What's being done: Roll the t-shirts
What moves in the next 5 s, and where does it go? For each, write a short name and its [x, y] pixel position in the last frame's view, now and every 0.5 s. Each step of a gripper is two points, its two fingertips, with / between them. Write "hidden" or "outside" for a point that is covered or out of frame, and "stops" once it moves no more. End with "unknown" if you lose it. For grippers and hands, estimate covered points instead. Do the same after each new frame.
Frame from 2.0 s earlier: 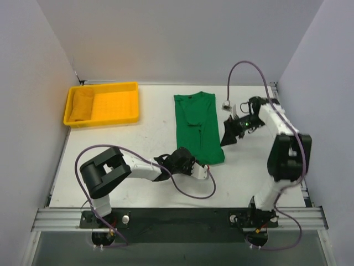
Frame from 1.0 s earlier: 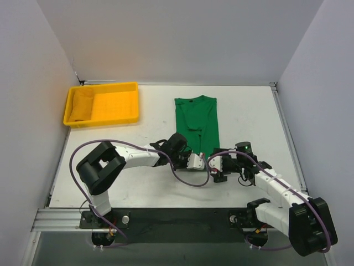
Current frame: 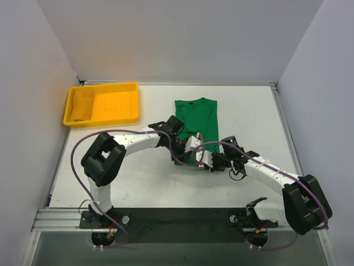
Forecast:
robot's left gripper: [189, 162]/[188, 163] [190, 158]/[190, 159] [189, 157]/[190, 158] [187, 152]/[188, 153] [176, 137]/[180, 147] [189, 151]/[190, 166] [193, 154]/[193, 158] [192, 155]/[192, 157] [191, 159]/[191, 160] stops
robot's right gripper: [207, 166]/[207, 163] [210, 158]/[211, 156] [210, 159]/[210, 158] [208, 155]/[209, 155] [209, 155]/[210, 155] [209, 156]/[210, 156] [209, 154]/[210, 155] [216, 141]/[218, 142] [219, 169]/[225, 153] [212, 170]/[214, 151] [208, 170]/[208, 161]

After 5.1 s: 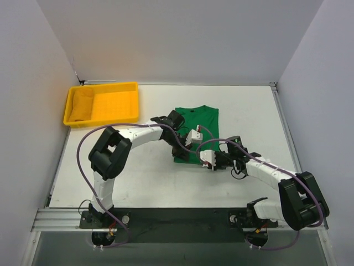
robot's left gripper: [189, 160]/[189, 161] [188, 158]/[188, 159] [186, 154]/[186, 154] [179, 142]/[181, 145] [181, 146]/[184, 164] [186, 146]/[185, 162] [189, 150]/[188, 155] [188, 149]/[188, 152] [188, 156]/[187, 159] [187, 159]/[187, 162] [186, 159]/[185, 161]
robot's right gripper: [207, 164]/[207, 159] [208, 161]/[209, 158] [207, 156]/[208, 154] [206, 152]/[207, 151] [206, 152]/[207, 151] [205, 153]/[207, 152] [205, 153]/[207, 152] [216, 139]/[223, 136] [215, 171]/[221, 151] [208, 172]/[208, 152] [206, 166]/[205, 156]

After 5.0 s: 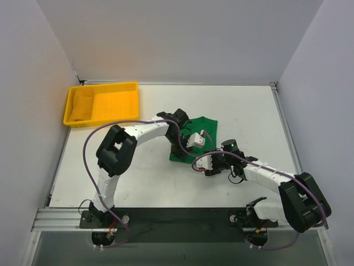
green t-shirt: [194, 141] [197, 144] [199, 147] [199, 145] [197, 142] [193, 141] [191, 139] [191, 138] [196, 137] [196, 136] [193, 136]
robot's left gripper: [186, 159]/[185, 162] [189, 156]/[188, 158] [192, 156]/[192, 157] [186, 153]/[186, 155] [171, 141]/[176, 150] [179, 136]/[183, 155] [184, 144]/[183, 159] [188, 143]/[186, 154] [193, 139]/[190, 153] [189, 138]/[188, 153] [179, 133]/[182, 151]
robot's right gripper: [206, 166]/[205, 156] [208, 165]/[208, 160] [211, 165]/[212, 162] [210, 161]/[210, 159] [208, 154]/[208, 153] [206, 153]/[207, 152] [204, 151]/[205, 150] [203, 150]/[204, 150] [208, 146]/[211, 146] [211, 142]/[216, 140] [210, 146]/[219, 127]

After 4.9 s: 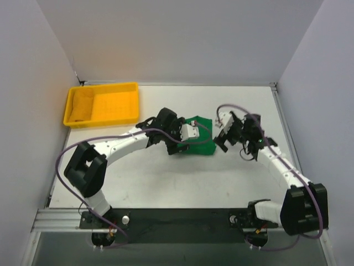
green t-shirt: [193, 136] [191, 135] [192, 133] [191, 131] [190, 130] [189, 131] [192, 152] [194, 159] [192, 158] [190, 157] [189, 156]
robot's left gripper: [179, 133]/[182, 150] [175, 141]/[177, 147] [179, 140]/[181, 145] [180, 139]/[182, 142] [179, 138]/[182, 141] [175, 138]/[179, 143] [153, 117]/[161, 126] [143, 135]/[152, 151] [159, 158]/[161, 176] [178, 164]/[176, 178] [182, 154]/[183, 168]
robot's right gripper: [214, 142]/[225, 124] [203, 164]/[203, 145] [200, 157]/[199, 139] [198, 149]/[196, 133] [199, 142]/[197, 135] [198, 141]/[197, 136] [203, 162]/[201, 158] [201, 169]/[199, 165] [199, 167]/[198, 165] [193, 161]/[193, 160] [192, 160]/[192, 159]

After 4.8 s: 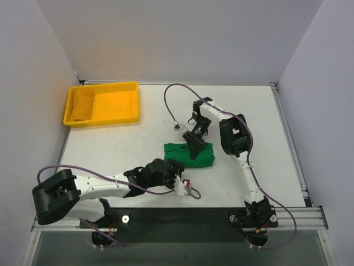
robot's left gripper: [183, 163]/[181, 176] [178, 152]/[181, 164] [175, 151]/[179, 162] [165, 148]/[171, 155] [161, 149]/[165, 160] [168, 153]/[169, 165] [176, 149]/[175, 159] [179, 148]/[177, 159] [182, 160]/[179, 168] [182, 166]/[181, 171] [182, 167]/[181, 171]
robot's right gripper: [192, 160]/[192, 159] [192, 160]/[193, 159] [191, 160]/[192, 159] [189, 159]/[190, 159] [188, 159]/[189, 159] [188, 159]/[189, 159] [188, 159]/[189, 159] [196, 150]/[201, 149] [227, 142]/[236, 131] [221, 175]/[224, 153] [213, 179]/[210, 159]

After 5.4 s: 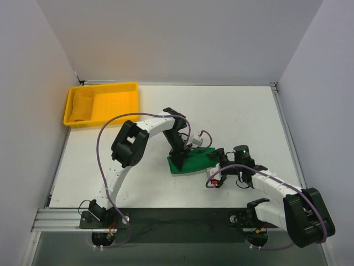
green t-shirt: [192, 161] [192, 161] [192, 162] [193, 164] [195, 165] [195, 165] [195, 165] [195, 165] [194, 164] [192, 165] [191, 169]
robot's left gripper: [183, 168]/[182, 171] [183, 168]/[182, 171] [183, 168]/[181, 171] [168, 157]/[170, 169] [167, 157]/[171, 176] [178, 159]/[180, 178] [182, 160]/[185, 179] [179, 163]/[181, 175] [181, 166]/[182, 174] [177, 167]/[177, 175] [172, 171]/[172, 178]
robot's right gripper: [209, 172]/[206, 153] [207, 165]/[203, 149] [206, 163]/[204, 157] [206, 163]/[203, 159] [207, 167]/[205, 162] [207, 167]/[205, 162] [206, 167]/[204, 162] [206, 167]/[205, 162] [206, 166]/[204, 162] [205, 167]/[203, 162] [203, 169]/[202, 167]

